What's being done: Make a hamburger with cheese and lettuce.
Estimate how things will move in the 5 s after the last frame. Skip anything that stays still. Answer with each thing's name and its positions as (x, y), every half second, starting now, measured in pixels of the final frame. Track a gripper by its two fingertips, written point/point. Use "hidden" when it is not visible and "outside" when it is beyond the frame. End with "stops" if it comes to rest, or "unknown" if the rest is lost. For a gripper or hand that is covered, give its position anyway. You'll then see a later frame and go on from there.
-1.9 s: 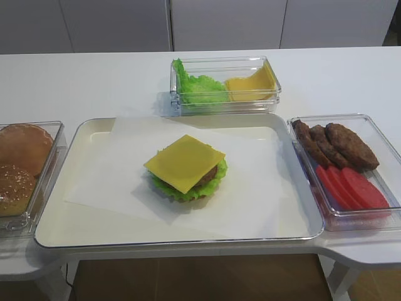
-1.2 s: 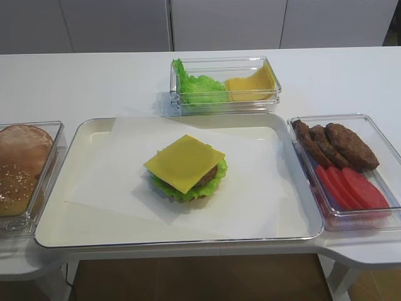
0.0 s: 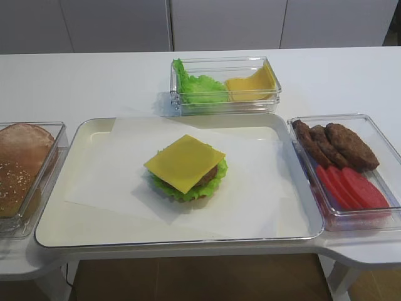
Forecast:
sesame top bun: hidden (0, 180) (0, 158) (0, 117) (0, 82) (49, 84) (102, 85) (148, 85) (165, 97) (179, 126) (187, 133)
plain brown bun half: (23, 150) (28, 160) stops
sesame top bun: (7, 189) (8, 185) (9, 182) (10, 181) (2, 190) stops
robot's left gripper: outside outside outside outside outside (13, 55)/(15, 52) (81, 70)/(83, 67) (126, 61)/(128, 57) (142, 74)/(144, 70) (159, 106)/(161, 102) (167, 114)/(169, 110)

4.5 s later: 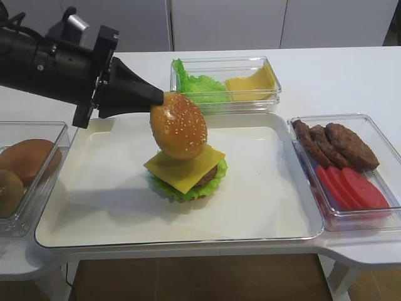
sesame top bun: (179, 125) (187, 133) (187, 135) (189, 144) (190, 139) (191, 143) (192, 147) (193, 149) stops
burger stack with lettuce, patty and cheese: (186, 169) (186, 169) (186, 169) (190, 173) (190, 173) (192, 173) (194, 174) (196, 175) stops
white paper sheet: (182, 177) (182, 177) (182, 177) (185, 179) (185, 179) (187, 180) (189, 180) (191, 181) stops
robot's left gripper: (159, 106)/(161, 102) (167, 113)/(169, 109) (167, 115)/(168, 111) (167, 127)/(169, 123) (169, 121)/(170, 117) (168, 128)/(170, 124) (168, 131)/(170, 127) (167, 135)/(170, 128) (165, 142)/(170, 129) (171, 147)/(177, 132) (171, 145)/(177, 134)

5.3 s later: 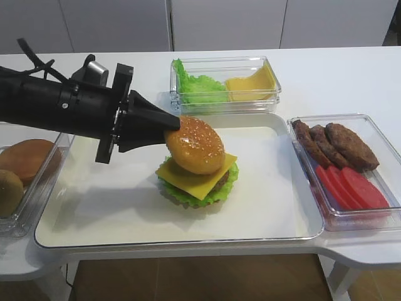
sesame top bun: (195, 145) (195, 142) (195, 141) (202, 143) (205, 143) (206, 145) (206, 143) (206, 142) (206, 141) (202, 139) (198, 137)
robot's left gripper: (174, 138)/(177, 128) (175, 134)/(178, 126) (176, 131)/(179, 125) (179, 131)/(182, 125) (185, 132)/(188, 126) (186, 138)/(188, 132) (187, 133)/(189, 127) (186, 135)/(188, 129) (186, 132)/(189, 126) (186, 132)/(188, 126) (180, 128)/(182, 122)

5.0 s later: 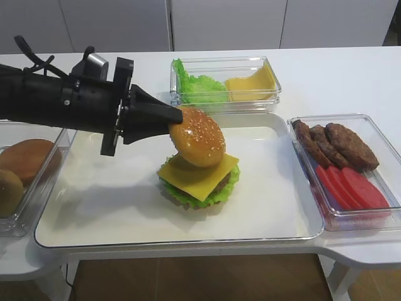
sesame top bun: (197, 137) (201, 140) (202, 143) (202, 146) (200, 149) (201, 154) (200, 156) (200, 157) (201, 158) (206, 160) (208, 161)
robot's left gripper: (178, 127)/(181, 121) (182, 130)/(185, 123) (183, 133)/(185, 127) (182, 138)/(185, 131) (178, 141)/(182, 132) (174, 152)/(180, 141) (171, 160)/(179, 147) (172, 162)/(181, 147) (172, 164)/(181, 148) (179, 169)/(189, 153) (179, 169)/(189, 153)

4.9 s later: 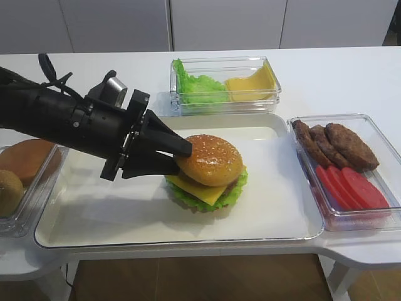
robot's left gripper: (179, 169)/(189, 153) (169, 166)/(182, 145) (160, 162)/(174, 136) (125, 132)/(141, 110) (40, 132)/(68, 126) outside/(0, 118) outside outside stops

